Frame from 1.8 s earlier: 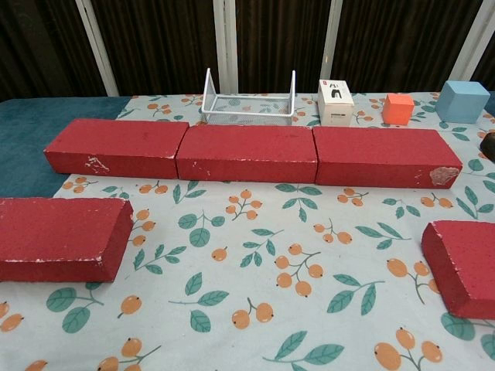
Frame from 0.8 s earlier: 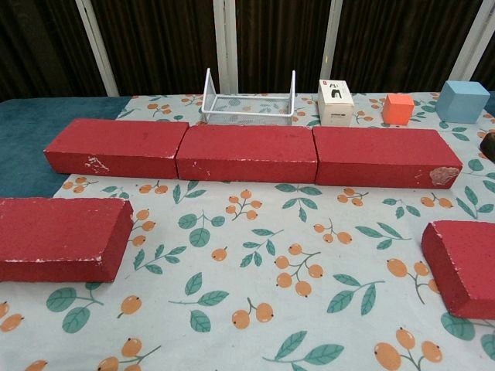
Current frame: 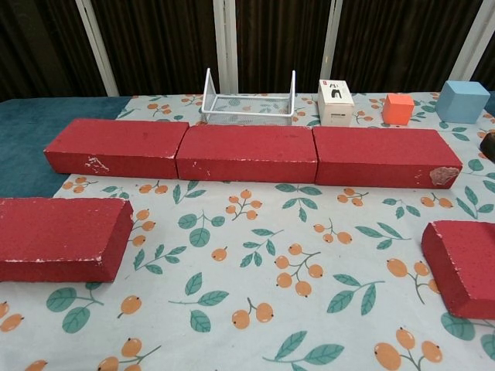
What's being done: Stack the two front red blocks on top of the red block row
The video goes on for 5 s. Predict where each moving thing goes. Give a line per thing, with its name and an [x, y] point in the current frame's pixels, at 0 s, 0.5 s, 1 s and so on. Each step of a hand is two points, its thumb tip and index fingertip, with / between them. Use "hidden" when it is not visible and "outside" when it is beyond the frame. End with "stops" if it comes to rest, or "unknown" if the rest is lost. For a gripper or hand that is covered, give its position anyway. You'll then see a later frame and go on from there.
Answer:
red foam brick: [473, 268] [473, 267] [474, 266] [475, 264] [475, 265] [475, 249] [467, 175] [405, 111] [342, 95] [327, 108] [321, 117]
right robot hand: outside outside [493, 290]/[493, 207] outside outside outside [493, 161]/[449, 91] [420, 134]/[386, 74] [336, 113]/[317, 64] [318, 126]/[305, 79] [313, 134]/[301, 89]

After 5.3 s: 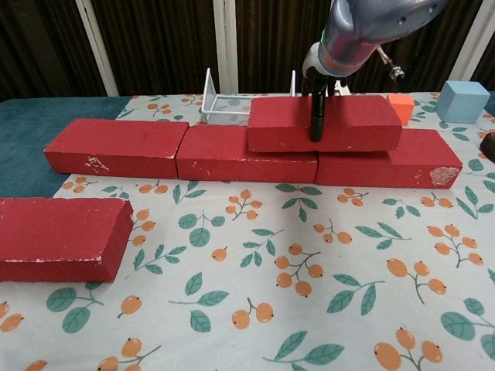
red foam brick: [324, 124] [322, 129] [319, 131] [318, 132] [316, 132] stops
right robot hand: [316, 140]/[304, 97] [314, 145]/[303, 101] [311, 148]/[300, 104] [310, 148]/[300, 104] [309, 148]/[299, 104] [306, 147]/[297, 102] [310, 138]/[298, 90] [320, 120]/[301, 65] [433, 102]/[411, 23] outside outside

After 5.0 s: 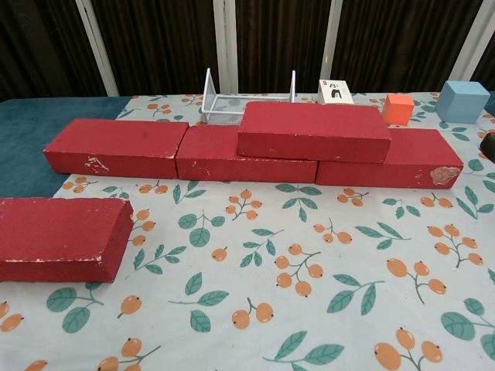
chipped red foam brick: [51, 239] [51, 239] [51, 239] [51, 239] [51, 239] [51, 239] [53, 233] [59, 185] [80, 98] [113, 85] [132, 98]
left robot hand: outside [0, 205]/[8, 137] [0, 246]/[41, 179] [0, 256]/[44, 187] [0, 262]/[52, 191] [0, 269]/[60, 197] [2, 261]/[60, 196] [14, 213]/[68, 147] [53, 118]/[98, 63] [95, 101]/[131, 53] [115, 112]/[147, 69]

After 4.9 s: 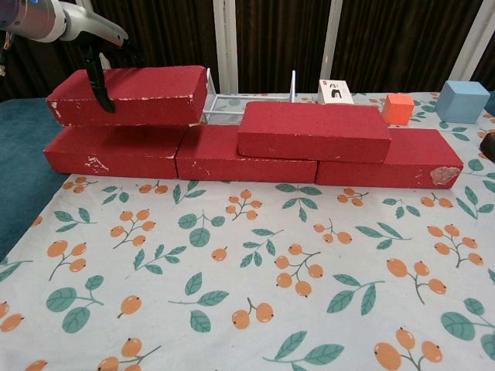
chipped red foam brick: [129, 97] [145, 106] [155, 114] [162, 117] [169, 120] [174, 121] stops
left robot hand: [111, 111]/[144, 66] [128, 119]/[161, 77] [138, 126]/[172, 86] [145, 129]/[179, 90] [152, 131]/[186, 92] [157, 132]/[191, 93] [160, 133]/[194, 94] stops

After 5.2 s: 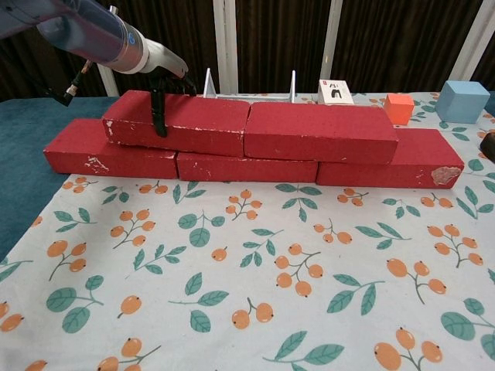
left robot hand: [163, 135]/[195, 96] [165, 135]/[196, 95] [161, 137]/[192, 97] [162, 140]/[191, 100] [165, 141]/[193, 100] [166, 142]/[193, 101] [165, 140]/[195, 99] [165, 137]/[196, 96] [142, 121]/[175, 80] [94, 126]/[130, 82] [40, 138]/[80, 90]

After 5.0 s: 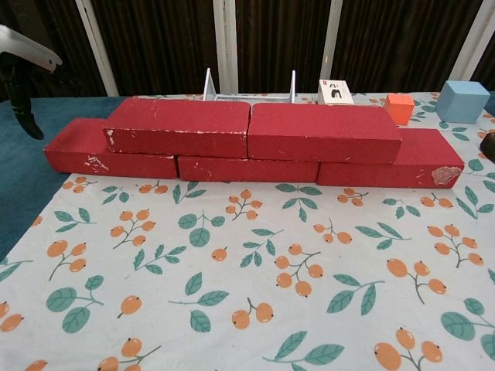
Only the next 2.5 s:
left robot hand: [40, 138]/[80, 90] [63, 154]/[109, 114] [70, 156]/[114, 116] [63, 154]/[108, 114] [35, 148]/[80, 107] outside

